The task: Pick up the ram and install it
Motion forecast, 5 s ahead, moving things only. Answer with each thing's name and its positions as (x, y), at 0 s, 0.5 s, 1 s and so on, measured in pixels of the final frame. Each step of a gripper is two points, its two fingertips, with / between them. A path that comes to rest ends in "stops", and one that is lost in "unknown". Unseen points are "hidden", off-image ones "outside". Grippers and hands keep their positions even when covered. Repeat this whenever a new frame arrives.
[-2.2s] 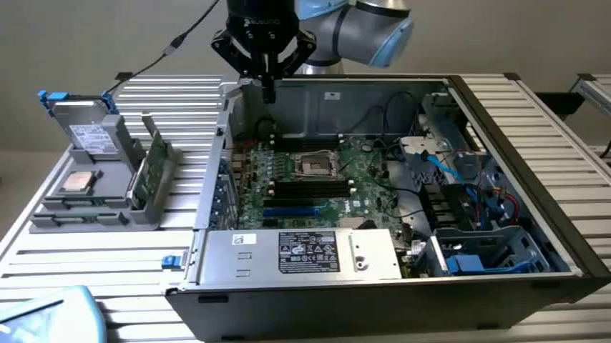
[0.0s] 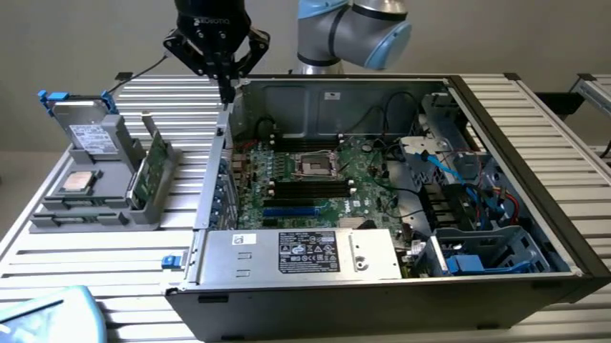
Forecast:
gripper: (231, 98)/(230, 98) (215, 98)/(214, 98) (199, 99)/(198, 99) (183, 99)/(182, 99) (167, 99)/(166, 99) (150, 100)/(150, 100) (134, 100)/(134, 100) (117, 101)/(117, 101) (101, 102)/(101, 102) (85, 104)/(84, 104) (72, 108)/(71, 108)

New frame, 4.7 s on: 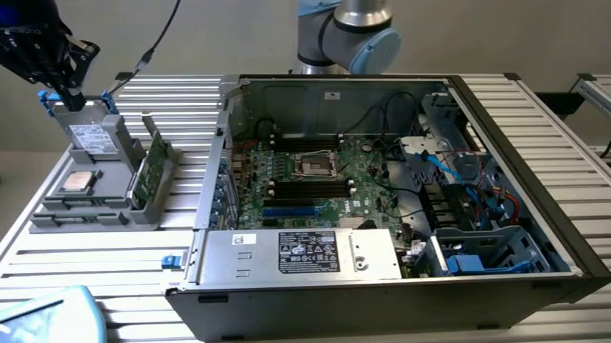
gripper: (79, 105)/(78, 105) (69, 110)/(69, 110) (64, 116)/(63, 116) (59, 121)/(58, 121) (55, 127)/(55, 127) (53, 133)/(53, 133) (52, 137)/(51, 136) stops

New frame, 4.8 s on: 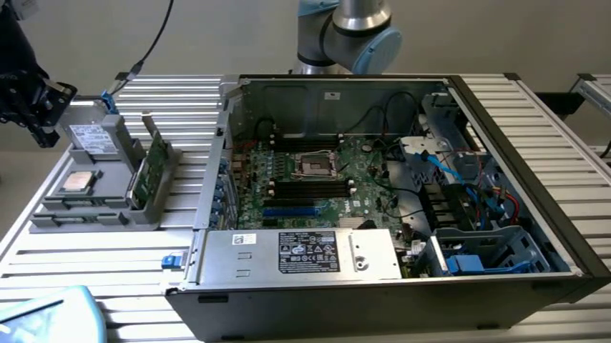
gripper: (51, 141)/(51, 141) (51, 141)/(50, 141) (51, 141)/(50, 141) (50, 143)/(50, 143) (51, 145)/(50, 146) (52, 148)/(51, 148) (52, 151)/(52, 151) (53, 154)/(53, 154) (55, 157)/(54, 157) (56, 160)/(55, 160) (57, 162)/(57, 162)

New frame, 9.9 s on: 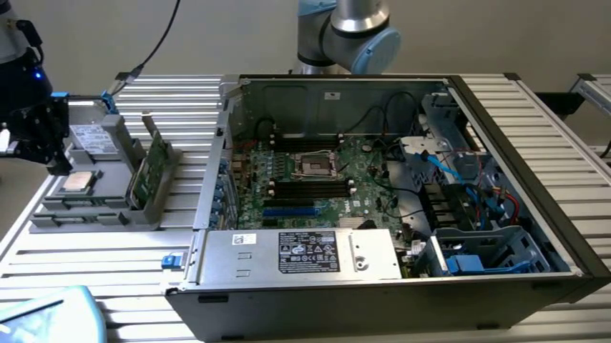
gripper: (63, 170)/(62, 171) (65, 167)/(60, 175) (64, 171)/(59, 179) (64, 177)/(60, 185) (65, 185)/(61, 193) (67, 190)/(63, 198) (69, 192)/(65, 200) (70, 195)/(67, 202) (72, 199)/(69, 207) (75, 203)/(72, 211) (78, 206)/(75, 213)

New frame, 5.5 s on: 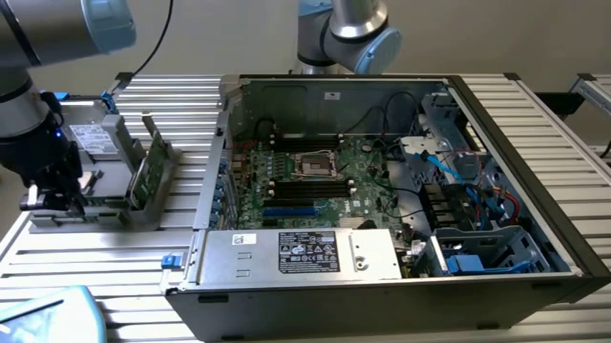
gripper: (80, 206)/(77, 213) (83, 207)/(80, 215) (86, 209)/(83, 217) (86, 209)/(84, 217) (87, 210)/(84, 218) (87, 210)/(84, 218) (87, 210)/(84, 218) (87, 209)/(84, 218) (88, 208)/(84, 220) stops

